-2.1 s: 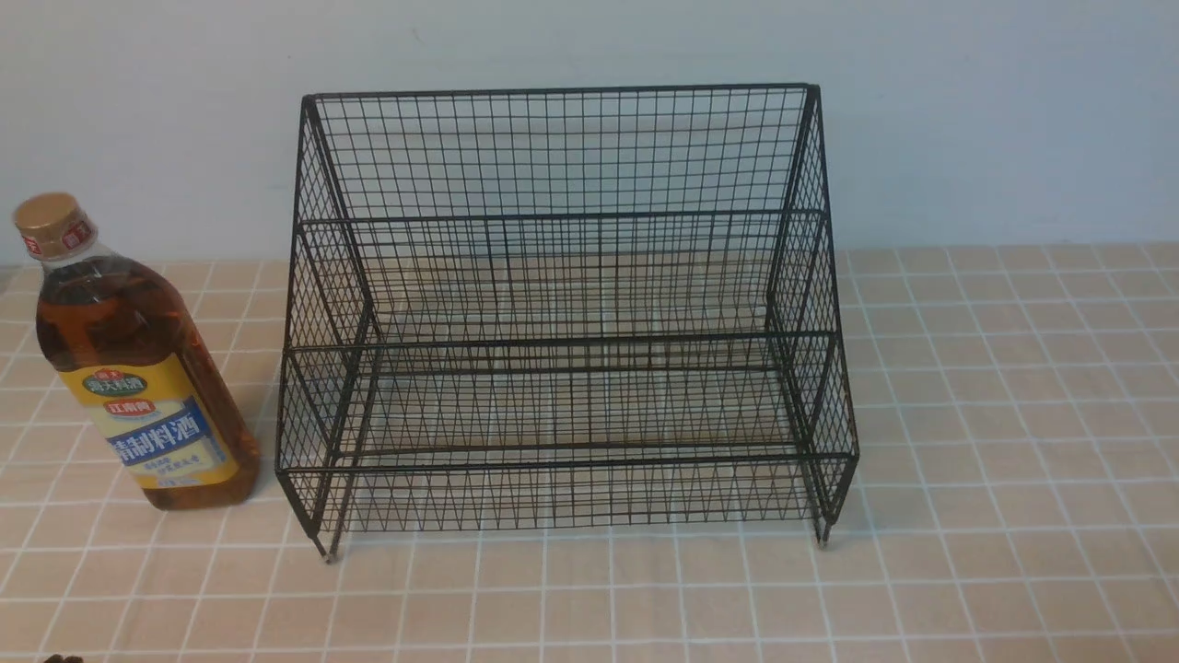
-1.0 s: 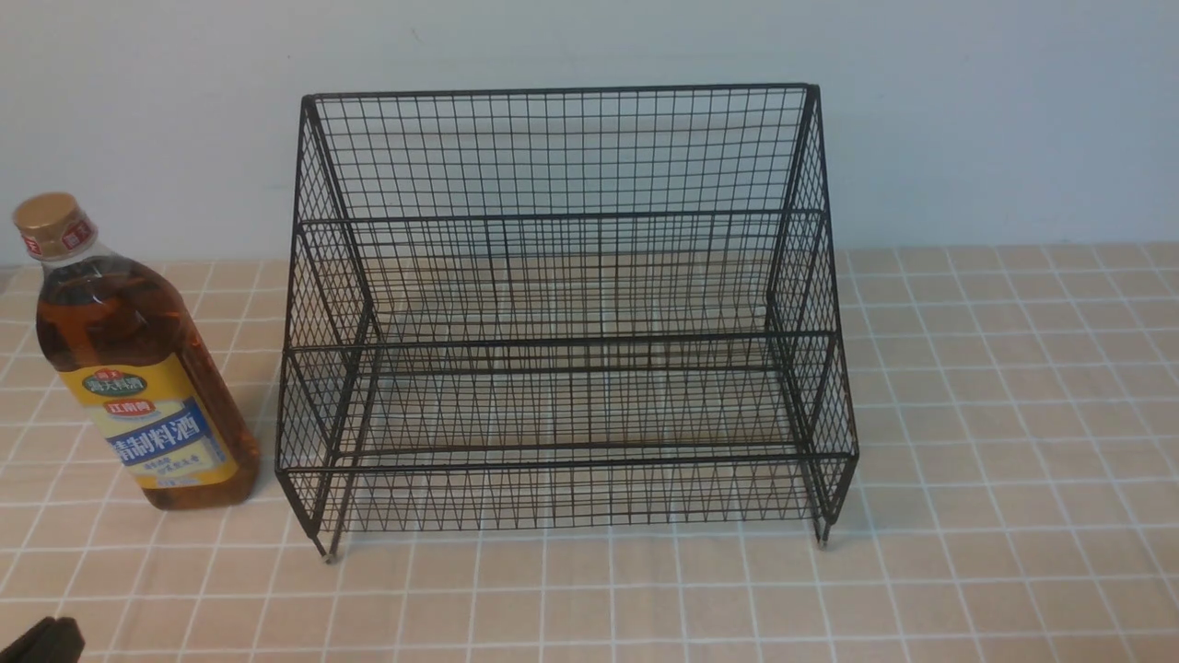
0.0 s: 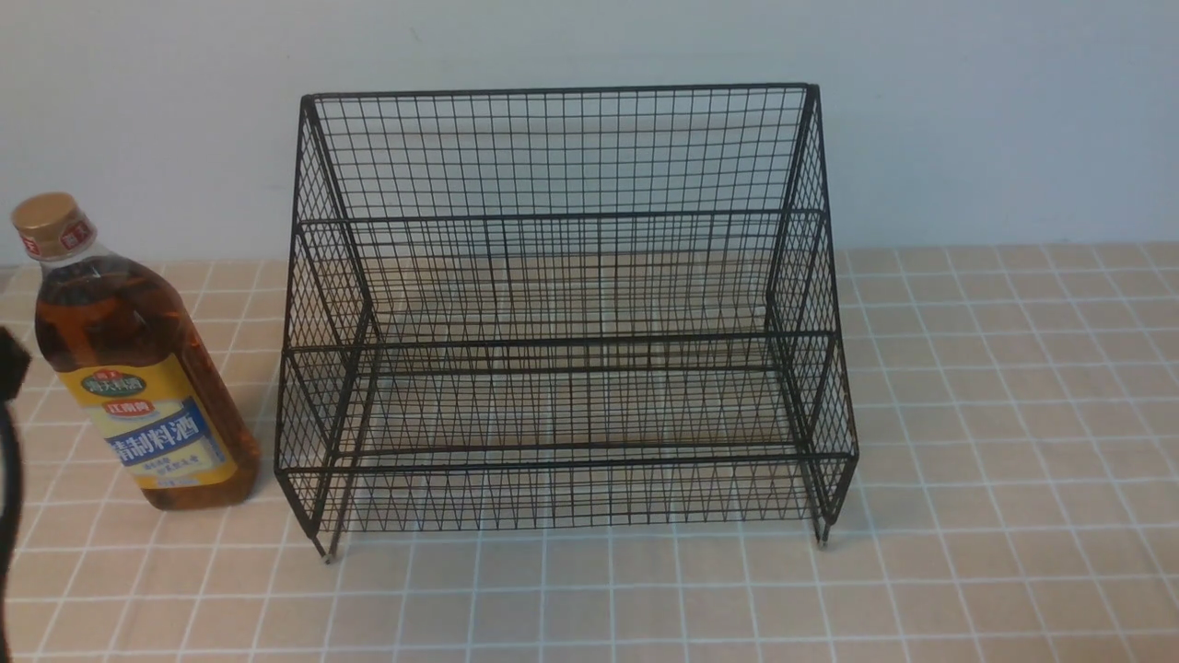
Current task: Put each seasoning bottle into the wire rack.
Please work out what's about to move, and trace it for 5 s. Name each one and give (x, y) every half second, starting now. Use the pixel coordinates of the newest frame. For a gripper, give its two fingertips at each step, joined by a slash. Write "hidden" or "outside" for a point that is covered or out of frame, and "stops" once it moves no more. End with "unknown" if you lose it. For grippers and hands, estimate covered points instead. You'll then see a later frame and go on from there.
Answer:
cooking wine bottle with yellow label: (144, 365) (144, 365) (144, 365) (144, 367) (157, 342) (99, 197) (159, 117) (337, 114) (337, 157) (357, 206) (357, 242)
robot's left gripper: outside outside outside/(17, 138) outside/(30, 162) outside/(35, 118) outside outside outside outside outside outside

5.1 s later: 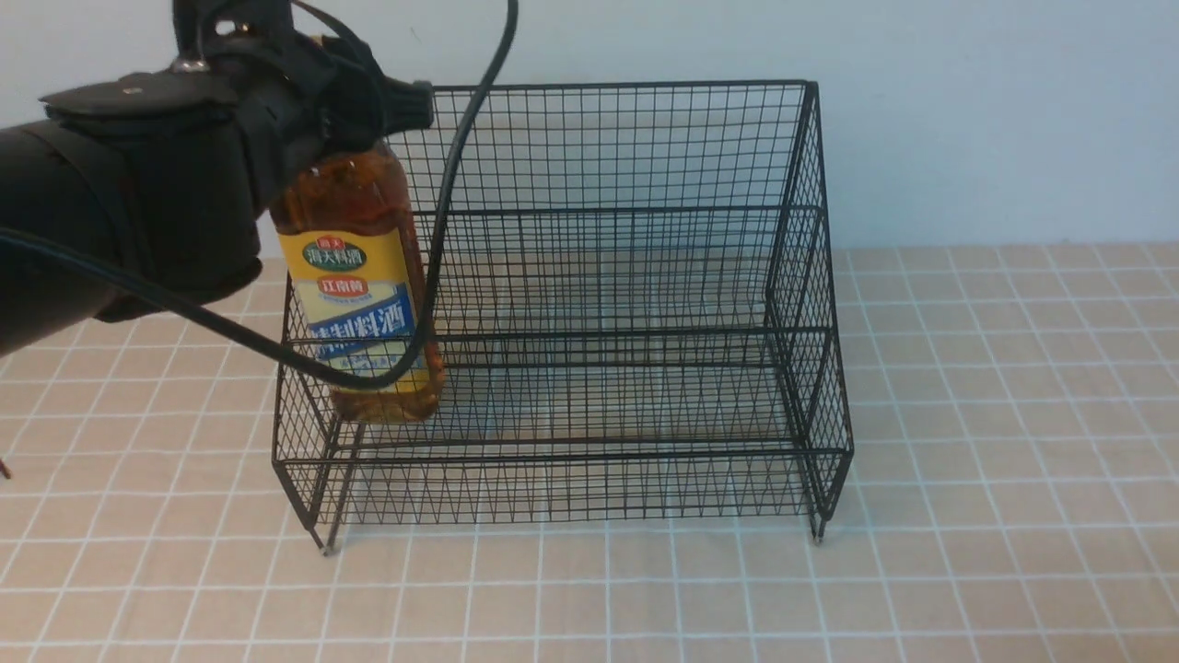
cooking wine bottle with yellow label: (357, 249) (363, 267) stops
robot's left gripper: outside outside outside outside outside outside outside (401, 95)/(401, 95) (362, 79)/(362, 79) (330, 99)/(330, 99) outside

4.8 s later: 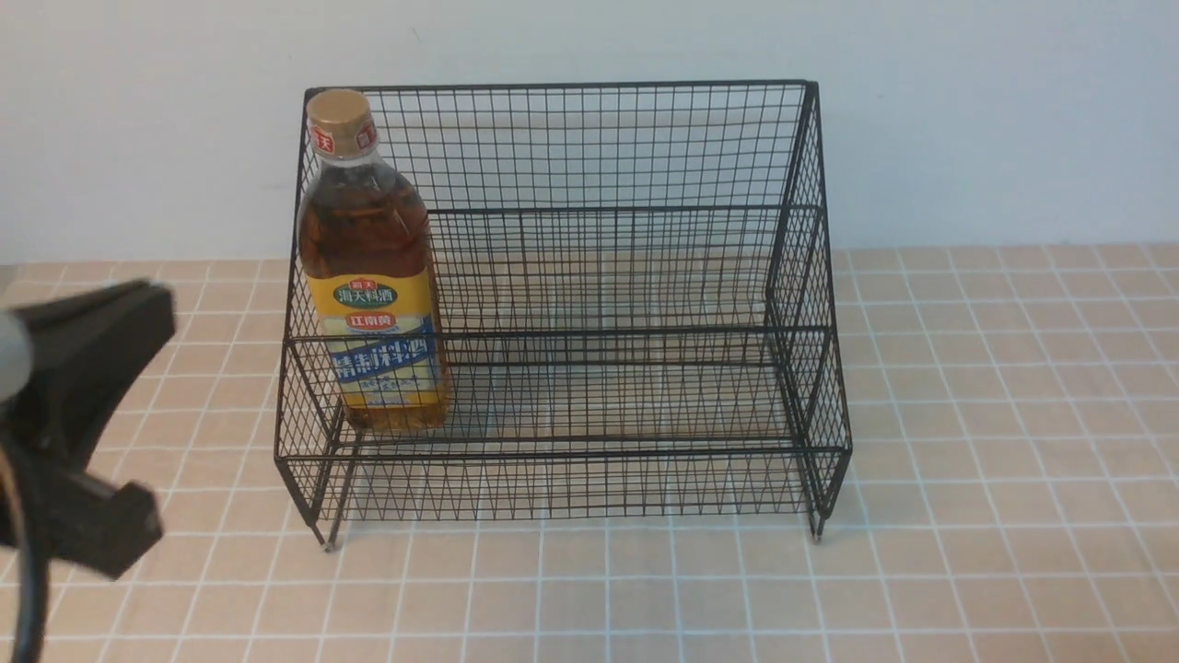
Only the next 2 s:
robot's left gripper: (63, 286)/(63, 286) outside outside outside outside

